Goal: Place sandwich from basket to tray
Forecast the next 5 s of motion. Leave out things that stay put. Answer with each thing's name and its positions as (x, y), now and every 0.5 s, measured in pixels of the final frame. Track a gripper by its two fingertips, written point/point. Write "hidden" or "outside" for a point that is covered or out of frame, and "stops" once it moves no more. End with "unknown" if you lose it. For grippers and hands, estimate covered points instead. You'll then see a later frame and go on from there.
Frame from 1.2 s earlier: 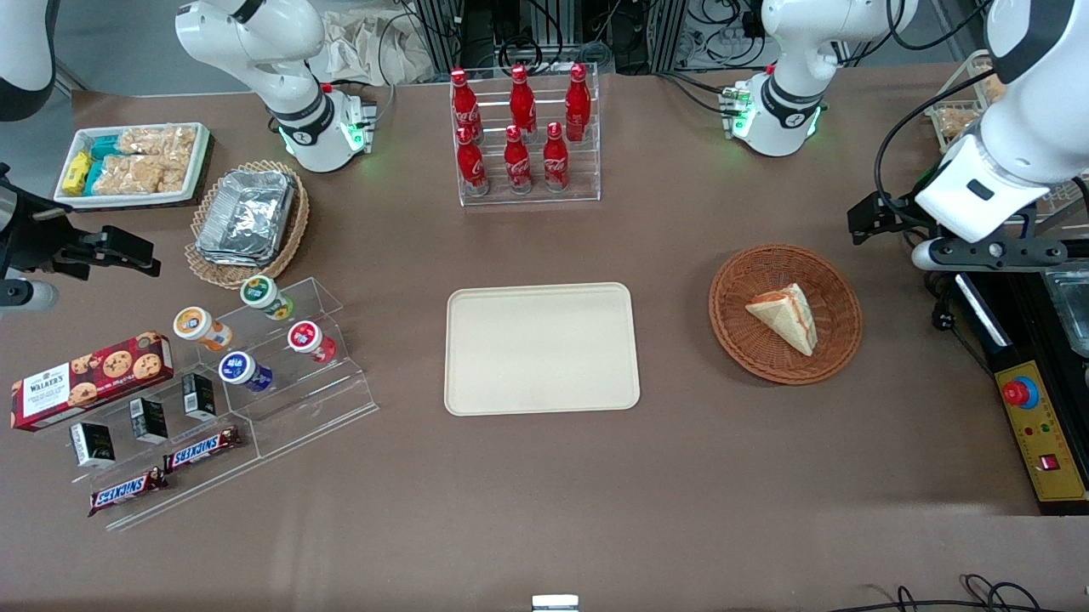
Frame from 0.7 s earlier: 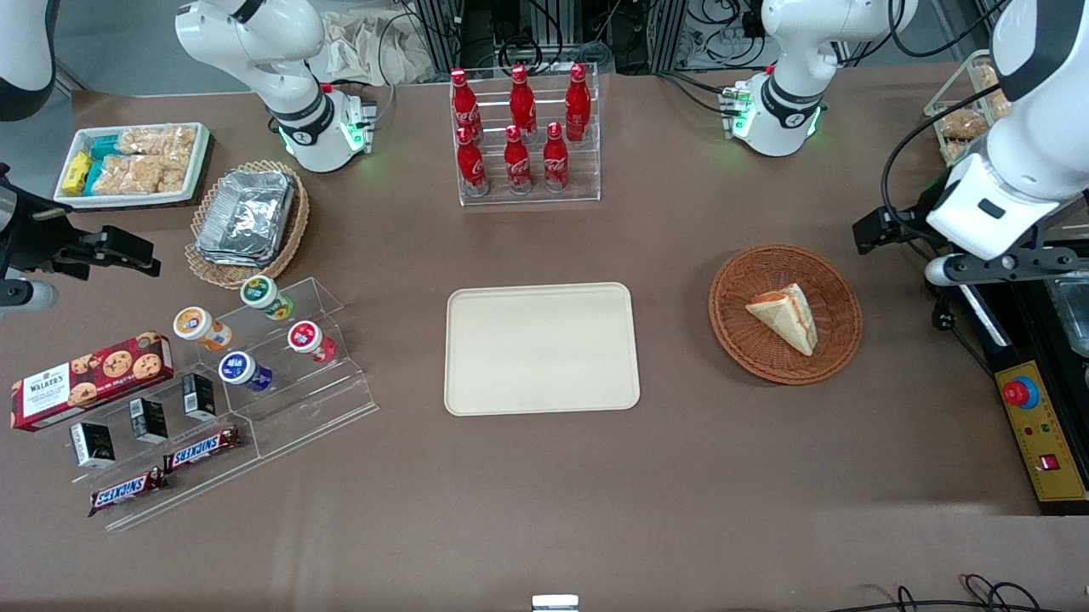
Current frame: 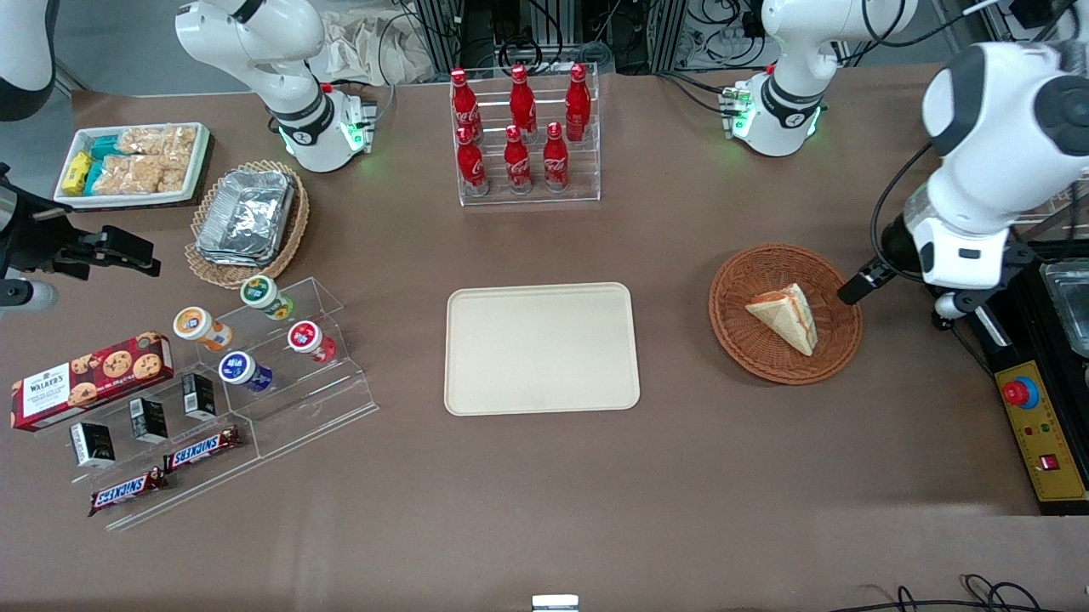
triangular sandwich: (784, 318) (784, 318) (784, 318) (784, 318) (788, 308) (770, 301) (696, 311) (634, 335) (612, 347) stops
gripper: (846, 301)/(886, 267) (815, 307)/(844, 273) (789, 317)/(813, 285) (781, 324)/(800, 299) (791, 320)/(801, 307) (771, 294)/(782, 286) (689, 299)/(703, 295) (619, 325)/(632, 323) (606, 344)/(618, 344) (593, 342)/(620, 341) (586, 353)/(634, 348)

